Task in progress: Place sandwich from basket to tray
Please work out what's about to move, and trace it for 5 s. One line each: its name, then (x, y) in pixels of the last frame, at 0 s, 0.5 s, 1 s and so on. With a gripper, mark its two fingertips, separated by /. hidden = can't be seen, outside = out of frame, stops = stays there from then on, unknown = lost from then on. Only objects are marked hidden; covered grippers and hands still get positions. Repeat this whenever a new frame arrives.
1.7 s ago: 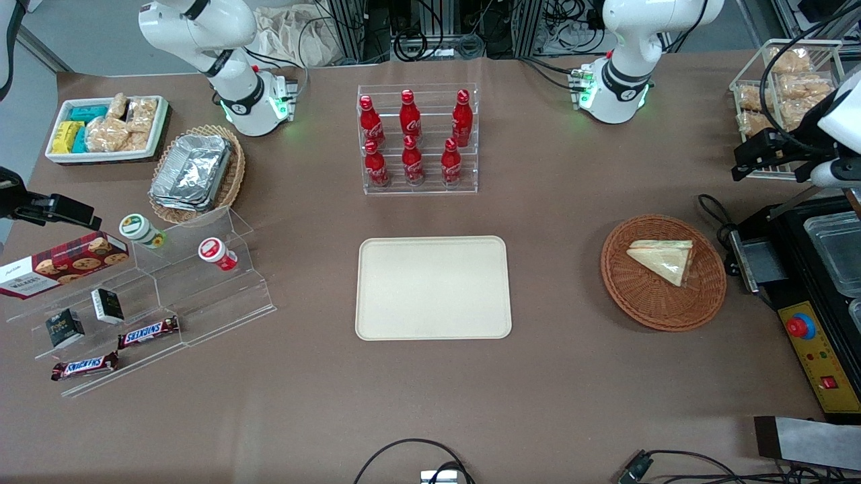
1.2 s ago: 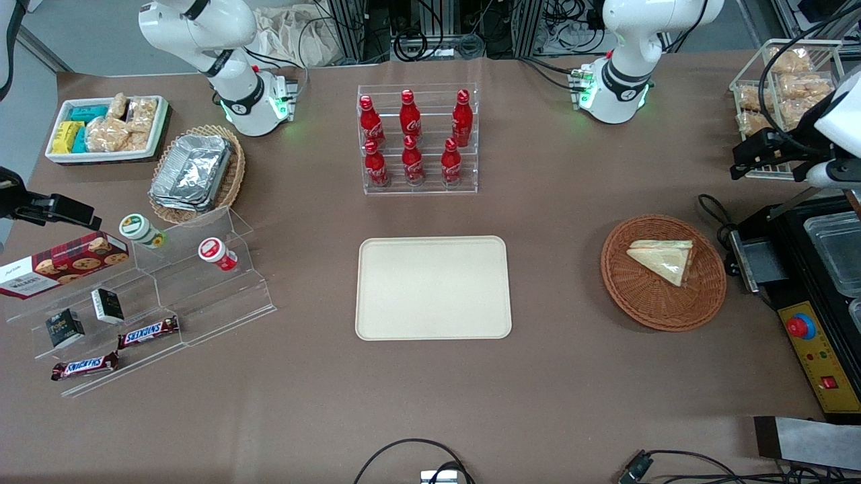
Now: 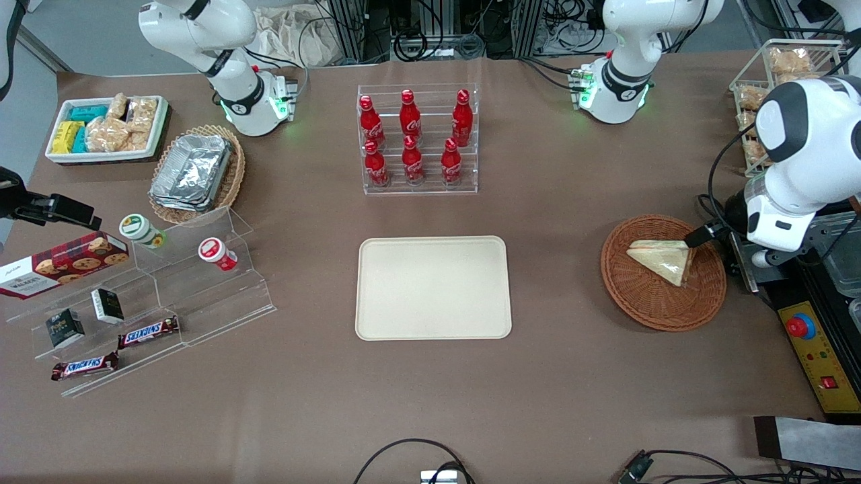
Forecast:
wrapped triangular sandwich: (663, 258) (663, 258) (663, 258) (663, 258) (663, 258) (663, 258) (661, 254) (658, 246) (617, 247) (575, 247) (535, 253)
gripper: (688, 243)/(723, 224) (697, 253)/(725, 229) (689, 261)/(711, 235) (678, 261)/(698, 236) (671, 266)/(689, 241) (669, 263)/(680, 248) (671, 257)/(678, 249) (667, 248)/(678, 241) (627, 244)/(639, 241) (581, 238)/(589, 238) (538, 242)/(545, 243)

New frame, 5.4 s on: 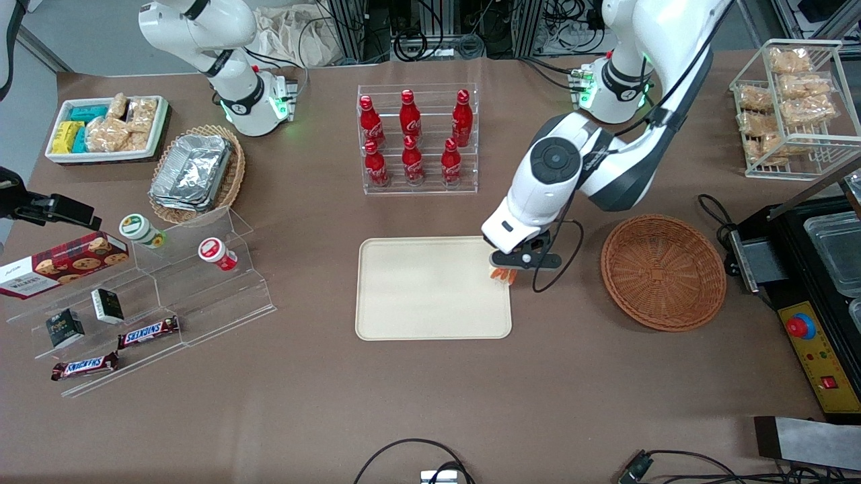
wrapped triangular sandwich: (503, 261) (486, 270) (478, 276) hidden hidden hidden hidden (479, 273) stops
gripper: (505, 252)/(512, 252) (486, 267)/(493, 267) (476, 273)/(482, 273) (477, 274)/(483, 274) (467, 273)/(493, 274) (467, 280)/(504, 280) (482, 289)/(521, 286) (516, 302)/(558, 295) (568, 311)/(612, 301) (594, 313)/(637, 300) (615, 308)/(660, 297)

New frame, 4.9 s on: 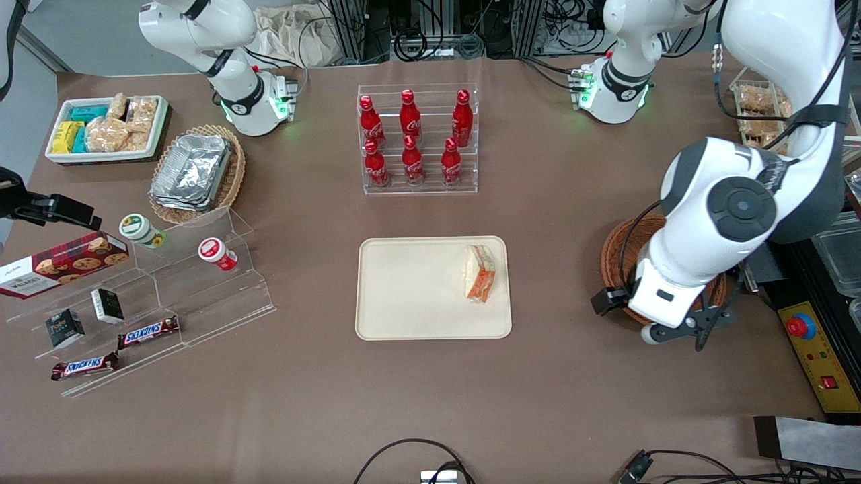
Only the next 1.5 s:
gripper: (604, 311)/(648, 298) (652, 289)/(701, 282) (704, 242)/(760, 243) (715, 218)/(773, 218)

